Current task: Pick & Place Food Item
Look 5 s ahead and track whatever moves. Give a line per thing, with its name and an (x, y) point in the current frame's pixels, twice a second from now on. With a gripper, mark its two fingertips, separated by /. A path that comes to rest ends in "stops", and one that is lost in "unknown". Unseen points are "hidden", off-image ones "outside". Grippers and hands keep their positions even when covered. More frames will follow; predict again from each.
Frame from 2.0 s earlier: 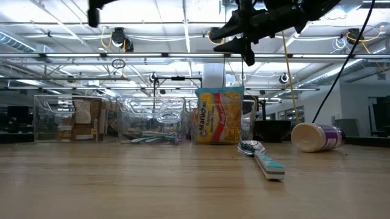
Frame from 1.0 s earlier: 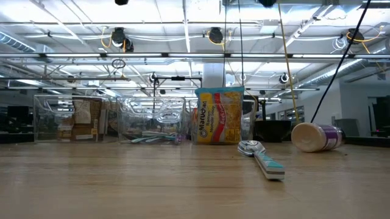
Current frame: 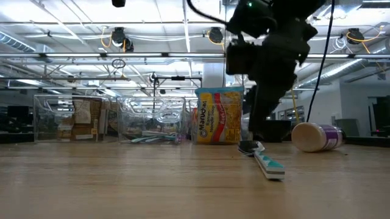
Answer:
spoon with teal patterned handle: (261, 158) (261, 158) (261, 158) (265, 145) (252, 129) (197, 75) (192, 30) (193, 25) (190, 18) (186, 27) (180, 35)
robot's left gripper: outside outside outside outside outside outside outside (202, 21)/(210, 11) (197, 29)/(205, 22) (197, 33)/(199, 31) (197, 33)/(199, 32)
robot's right gripper: (255, 119)/(252, 128) (252, 130)/(251, 140) (252, 139)/(254, 150) (253, 146)/(255, 152) (246, 143)/(246, 143) (216, 70)/(216, 70) (221, 36)/(221, 36) (222, 33)/(222, 33) (221, 28)/(221, 28) (221, 28)/(221, 28) (221, 22)/(222, 31)

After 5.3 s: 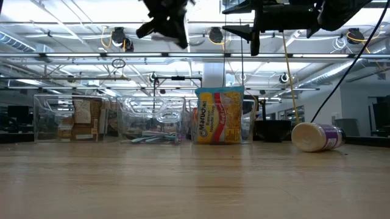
spoon with teal patterned handle: (177, 40) (149, 81) (159, 102) (165, 116) (165, 119) (165, 119) (166, 120) (166, 121) (167, 121) (163, 128) (161, 131)
robot's left gripper: (188, 44)/(189, 43) (162, 84)/(163, 84) (167, 107)/(168, 106) (175, 120)/(176, 120) (171, 126)/(172, 125) (170, 126)/(173, 125) (171, 126)/(174, 125) (172, 126)/(175, 125) (173, 126)/(176, 125) (172, 126)/(175, 125) (167, 127)/(180, 124)
robot's right gripper: (222, 14)/(223, 27) (225, 18)/(225, 31) (226, 35)/(227, 46) (230, 50)/(231, 61) stops

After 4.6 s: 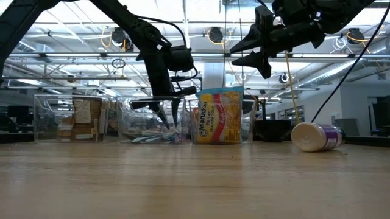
robot's left gripper: (170, 127)/(176, 125) (168, 125)/(181, 121) (171, 59)/(178, 52) outside outside outside outside outside outside outside outside
robot's right gripper: (230, 52)/(232, 63) (230, 52)/(232, 63) (230, 52)/(232, 63) (233, 59)/(235, 69) (233, 58)/(235, 69) (233, 40)/(233, 55) outside/(222, 10) outside/(222, 2) outside/(219, 10) outside outside

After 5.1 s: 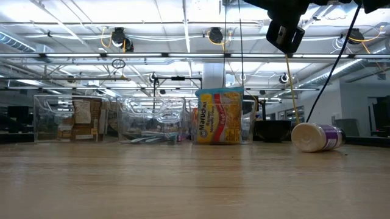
green, red and white ramen packet: hidden hidden hidden hidden hidden hidden hidden (32, 96) (105, 83) (168, 69) (193, 59)
robot's left gripper: outside outside outside outside outside outside outside (23, 52)/(23, 52) (108, 43)/(108, 43) (176, 25)/(176, 25) (198, 22)/(198, 22)
robot's right gripper: outside outside outside outside outside/(246, 1) outside/(246, 2) outside/(246, 2) outside/(245, 2) outside outside outside

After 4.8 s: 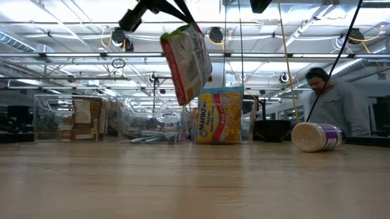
green, red and white ramen packet: (186, 63) (204, 54) (206, 52) (208, 50) (210, 50) (212, 52) (215, 51) (218, 49) (220, 47) (218, 47) (212, 50)
robot's left gripper: (192, 23)/(192, 23) (204, 17)/(204, 17) (208, 12)/(208, 12) (204, 19)/(204, 19) (214, 25)/(214, 25) (214, 24)/(214, 24) (219, 16)/(219, 16) (220, 16)/(220, 16) (220, 16)/(220, 16) (221, 16)/(221, 15) (223, 12)/(224, 10)
robot's right gripper: outside outside outside (212, 10)/(226, 21) (215, 22)/(231, 31) (216, 21)/(231, 31) (211, 18)/(225, 30) (212, 18)/(224, 29) (214, 22)/(217, 24) (213, 22)/(213, 22) (213, 22)/(213, 22)

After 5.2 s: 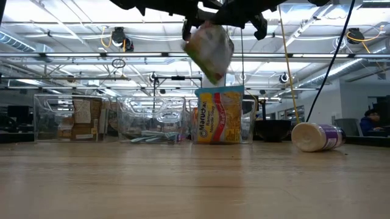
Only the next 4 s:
green, red and white ramen packet: (210, 51) (220, 48) (221, 38) (225, 23) (230, 8) (232, 0) (233, 0) stops
robot's left gripper: (222, 14)/(225, 7) (220, 21)/(225, 7) (218, 7)/outside outside outside outside outside outside outside
robot's right gripper: (213, 23)/(213, 23) (210, 19)/(210, 19) (216, 1)/(216, 1) outside outside outside outside outside outside

